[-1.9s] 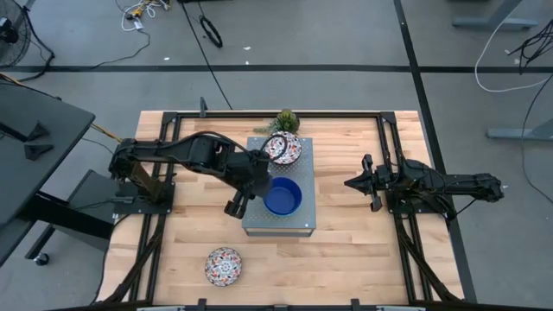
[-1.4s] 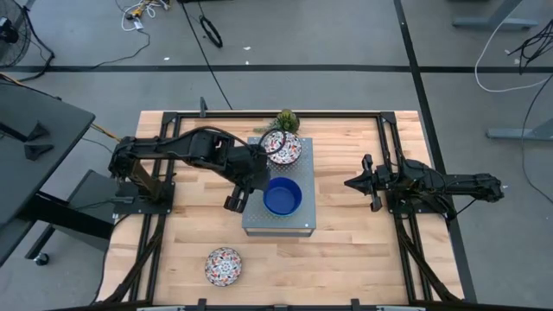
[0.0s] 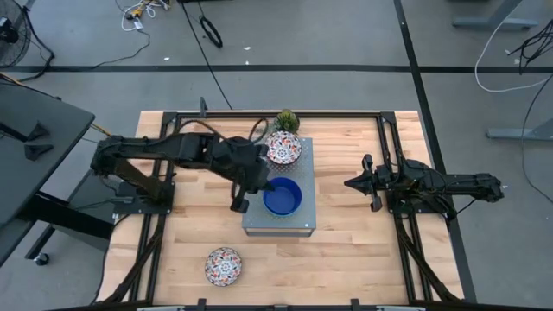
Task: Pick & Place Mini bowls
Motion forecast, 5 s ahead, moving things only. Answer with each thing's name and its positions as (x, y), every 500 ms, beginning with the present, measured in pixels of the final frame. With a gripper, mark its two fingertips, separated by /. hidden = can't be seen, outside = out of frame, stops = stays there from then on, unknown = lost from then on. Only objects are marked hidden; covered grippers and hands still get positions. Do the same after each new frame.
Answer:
robot's left gripper: (275, 188)/(275, 188) (263, 182)/(263, 182) (268, 187)/(268, 187) (266, 191)/(266, 191) (264, 194)/(264, 194) (265, 197)/(265, 197) (269, 201)/(269, 201) (284, 199)/(284, 199) (285, 206)/(285, 206) (281, 206)/(281, 206) (278, 202)/(278, 202)

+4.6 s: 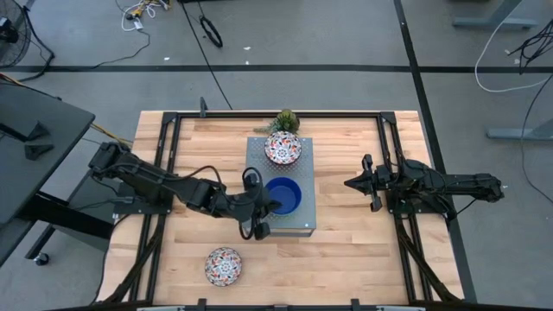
robot's left gripper: (281, 205)/(281, 205) (277, 202)/(277, 202) (257, 212)/(257, 212) (233, 228)/(233, 229) (216, 237)/(215, 240) (205, 237)/(203, 249) (207, 242)/(206, 254) (210, 242)/(210, 254) (213, 247)/(213, 258) (214, 246)/(214, 256) (218, 242)/(219, 252)

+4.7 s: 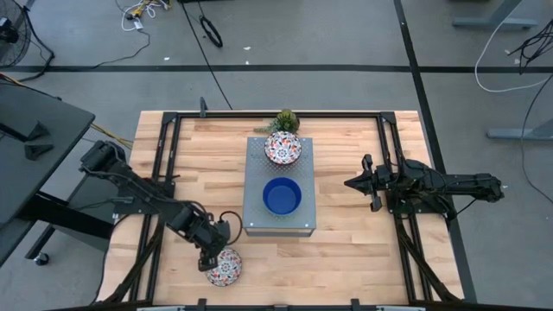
floral patterned mini bowl: (223, 267) (223, 267) (223, 267) (223, 267) (222, 266) (220, 264) (217, 267) (222, 251) (241, 210) (260, 168) (273, 141)
robot's left gripper: (217, 247)/(217, 257) (218, 242)/(219, 252) (220, 246)/(220, 256) (220, 246)/(220, 257) (219, 245)/(220, 254) (220, 248)/(220, 250) (218, 251)/(218, 252) (221, 236)/(221, 236) (238, 180)/(238, 180) (254, 143)/(254, 144) (267, 129)/(267, 129)

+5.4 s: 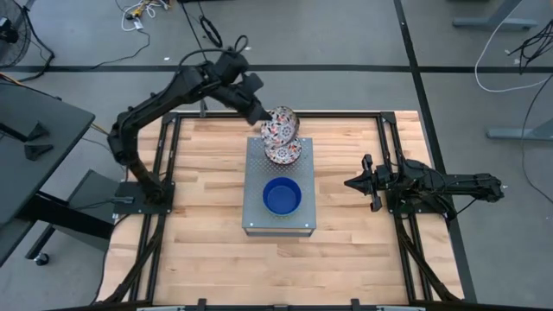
floral patterned mini bowl: (280, 127) (284, 130) (278, 137) (281, 144) stops
robot's left gripper: (271, 118)/(271, 118) (275, 125)/(276, 125) (268, 132)/(269, 132) (271, 137)/(271, 138) (272, 137)/(273, 138) (272, 136)/(273, 137) (272, 135)/(273, 136) (272, 135)/(274, 136) (272, 136)/(275, 138) (270, 133)/(275, 138) (265, 125)/(269, 132)

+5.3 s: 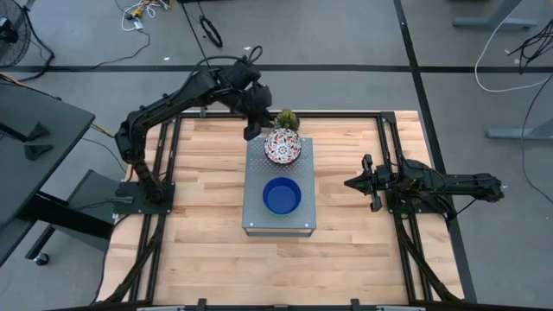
robot's left gripper: (273, 121)/(273, 127) (280, 124)/(280, 124) (279, 131)/(279, 131) (278, 131)/(278, 131) (290, 135)/(290, 135) (300, 145)/(300, 145) (302, 146)/(302, 146) stops

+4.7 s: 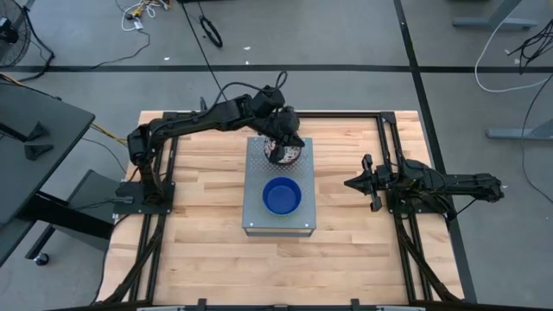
robot's left gripper: (304, 146)/(304, 146) (300, 151)/(300, 151) (283, 159)/(283, 159) (264, 168)/(264, 168) (244, 177)/(244, 177) (229, 182)/(229, 182) (220, 187)/(220, 187) (216, 187)/(216, 187) (214, 183)/(214, 183) (211, 181)/(211, 181) (216, 187)/(216, 187)

